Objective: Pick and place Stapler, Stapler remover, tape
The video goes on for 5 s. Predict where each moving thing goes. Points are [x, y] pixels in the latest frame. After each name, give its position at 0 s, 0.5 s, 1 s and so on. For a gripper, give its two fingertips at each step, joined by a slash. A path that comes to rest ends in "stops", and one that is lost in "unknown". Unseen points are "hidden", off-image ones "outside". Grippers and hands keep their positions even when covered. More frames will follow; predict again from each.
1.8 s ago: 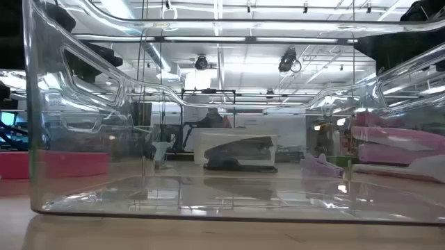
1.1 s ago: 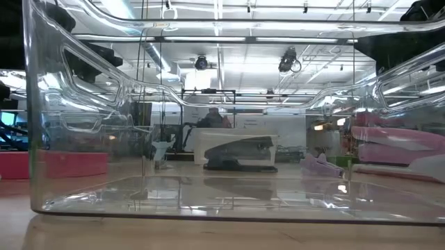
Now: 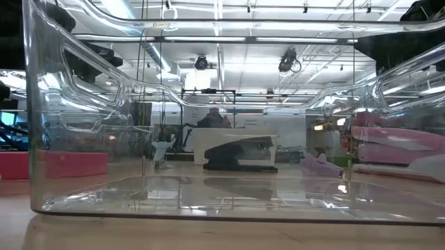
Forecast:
green tape roll: [338, 162] [338, 162] [338, 162] [338, 162] [338, 162] [338, 162] [338, 162] [338, 162] [338, 162] [330, 141] [317, 105]
robot's left gripper: [121, 61]/[113, 55] [121, 61]/[113, 55] [121, 61]/[113, 55] [122, 56]/[114, 49] [122, 49]/[115, 40] stops
robot's right gripper: [359, 36]/[356, 41] [359, 23]/[356, 28] [354, 29]/[352, 33] [350, 25]/[352, 27] [318, 89]/[319, 88] [310, 142]/[312, 141] [310, 147]/[316, 143] [321, 158]/[329, 152] [331, 170]/[336, 164] [331, 164]/[333, 162] [319, 123]/[320, 122]

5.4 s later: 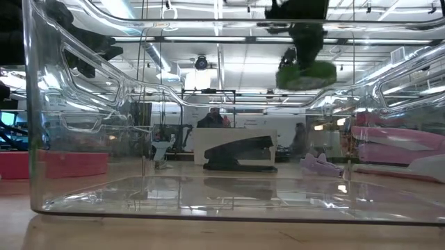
green tape roll: [306, 76] [319, 29] [289, 38] [274, 102] [266, 178] stops
robot's right gripper: [301, 65]/[302, 67] outside [281, 9]/[278, 23] [262, 24]/[261, 35] [265, 28]/[263, 57] [308, 19]/[309, 28] [355, 53]/[361, 53] [413, 96]/[425, 95] [402, 117]/[424, 118] [401, 135]/[425, 137] [439, 172]/outside

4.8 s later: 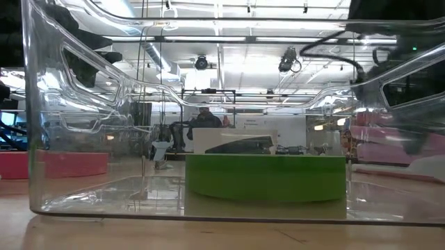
pink stapler: [402, 153] [393, 151] [382, 140] [313, 53] [252, 19] [232, 23] [230, 21] [228, 23] [224, 28] [208, 56] [175, 74]
robot's left gripper: [120, 56]/[112, 43] [120, 56]/[112, 43] [120, 55]/[111, 42] [118, 28]/[109, 12] [140, 14]/outside [195, 4]/outside outside outside outside [214, 29]/[214, 21] [176, 50]/[179, 45]
robot's right gripper: [419, 155]/outside outside [440, 159]/outside [314, 59]/[322, 67] [242, 35]/[247, 47] [235, 37]/[238, 47] [234, 37]/[236, 46] [232, 39]/[234, 49] [231, 37]/[234, 50] [232, 39]/[241, 60] [236, 44]/[242, 60]

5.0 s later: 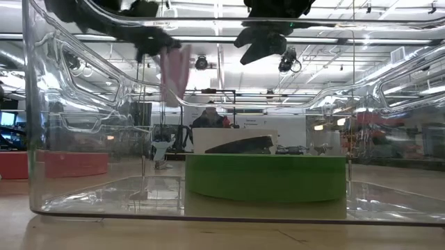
pink stapler: [175, 74] [126, 90] [110, 104] [116, 117] [122, 129] [125, 128] [138, 131] [142, 132] [143, 133] [140, 143] [136, 154]
robot's left gripper: [176, 50]/[179, 45] [126, 64]/[132, 63] [123, 79]/[129, 79] [123, 88]/[129, 87] [127, 104]/[133, 103] [133, 112]/[139, 111] [134, 130]/[142, 128] [137, 129]/[145, 127] [138, 112]/[146, 109] [141, 87]/[148, 82] [154, 72]/[158, 64]

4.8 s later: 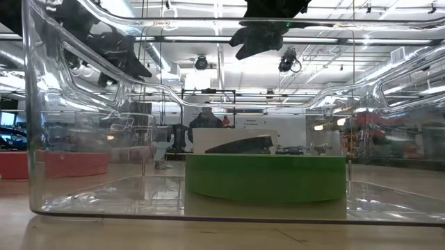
pinkish-red tape roll: [47, 165] [47, 165] [47, 165] [47, 165] [49, 165] [55, 163] [59, 146] [92, 94] [155, 25] [173, 6] [180, 8]
robot's left gripper: [146, 80]/[152, 73] [150, 77]/[149, 65] [75, 108]/[71, 95] [19, 124]/[20, 111] [18, 154]/[24, 140] [39, 170]/[48, 163] [59, 167]/[60, 163] [95, 92]/[95, 91] [152, 6]/[155, 7] outside outside
robot's right gripper: [231, 43]/[237, 56] [233, 46]/[240, 58] [233, 46]/[240, 58] [233, 46]/[240, 58] [232, 45]/[239, 57] [233, 46]/[240, 57] [234, 47]/[240, 58] [230, 43]/[237, 55] outside/[212, 18] outside/[205, 2] outside/[192, 1]

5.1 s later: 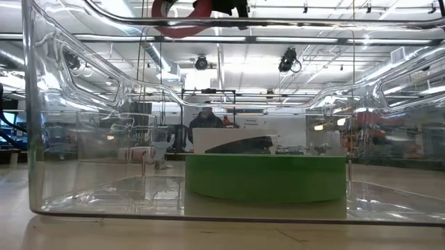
pinkish-red tape roll: [181, 10] [207, 15] [250, 1] [260, 2] [270, 9] [272, 29] [287, 90] [298, 107] stops
robot's left gripper: outside outside outside outside outside outside outside outside outside [155, 2]/[157, 1] [155, 3]/[157, 1]
robot's right gripper: outside/[192, 1] [215, 2]/[217, 8] outside outside outside outside/[277, 14] outside/[277, 24] outside/[258, 35] outside [294, 63]/[298, 72] [281, 97]/[288, 103]

